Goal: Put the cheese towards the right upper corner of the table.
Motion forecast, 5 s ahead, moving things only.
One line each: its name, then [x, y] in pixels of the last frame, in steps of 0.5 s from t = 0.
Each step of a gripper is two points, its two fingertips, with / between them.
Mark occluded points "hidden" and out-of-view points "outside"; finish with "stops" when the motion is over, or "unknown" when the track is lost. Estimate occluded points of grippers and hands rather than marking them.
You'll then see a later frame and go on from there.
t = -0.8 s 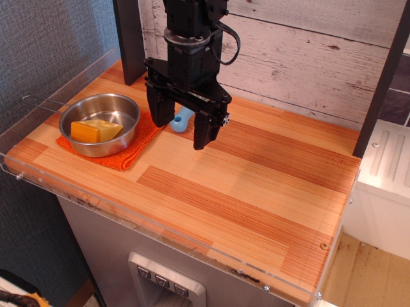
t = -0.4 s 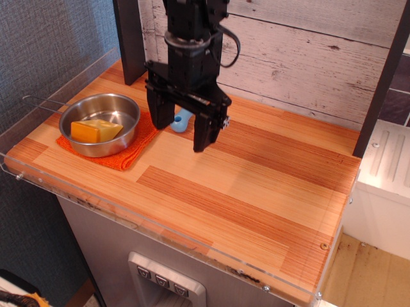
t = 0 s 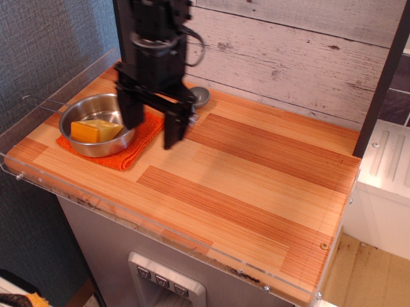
yellow cheese wedge: [95, 131] [95, 131] [95, 131] [92, 131] [88, 130] [101, 104] [193, 101] [262, 126] [280, 141] [289, 148] [291, 148]
black robot gripper: [131, 127]/[168, 148] [100, 125]/[138, 143] [69, 122]/[108, 138] [61, 127]/[99, 139] [67, 130]/[102, 141] [83, 100]/[118, 111] [175, 95]/[212, 109] [242, 119]/[280, 134] [260, 136]/[298, 150] [268, 142]/[310, 157] [250, 106]/[299, 121]

